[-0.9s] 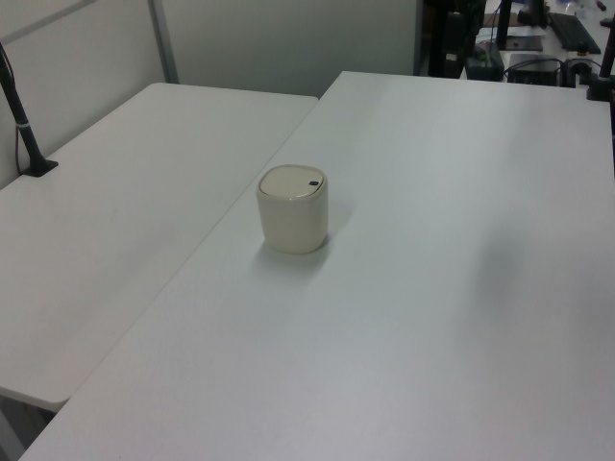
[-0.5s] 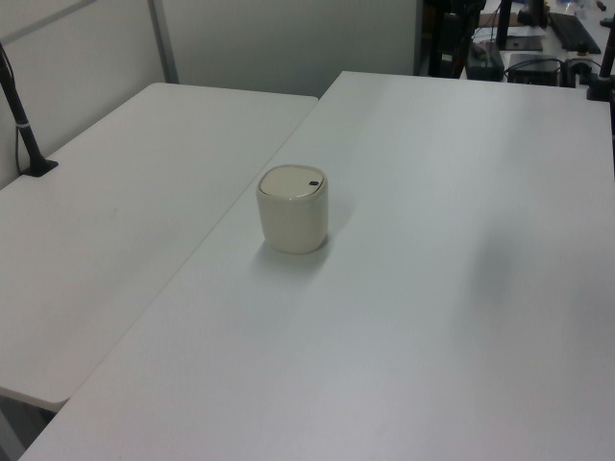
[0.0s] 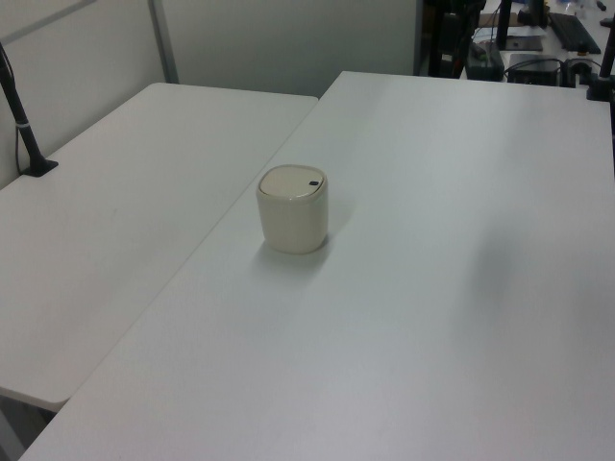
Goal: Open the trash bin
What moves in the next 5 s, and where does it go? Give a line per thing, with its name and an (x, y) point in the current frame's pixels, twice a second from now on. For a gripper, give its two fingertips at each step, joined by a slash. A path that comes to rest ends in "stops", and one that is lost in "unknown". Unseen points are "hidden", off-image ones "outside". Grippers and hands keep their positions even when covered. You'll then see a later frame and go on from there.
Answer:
gripper: (461, 58)/(447, 74) (461, 58)/(447, 74) (456, 62)/(448, 79) (411, 87)/(406, 96) (351, 121)/(351, 121) (323, 162)/(322, 162) (314, 177)/(314, 178) (311, 180)/(310, 180) (306, 173)/(306, 173) (335, 107)/(329, 108) (420, 72)/(389, 83)

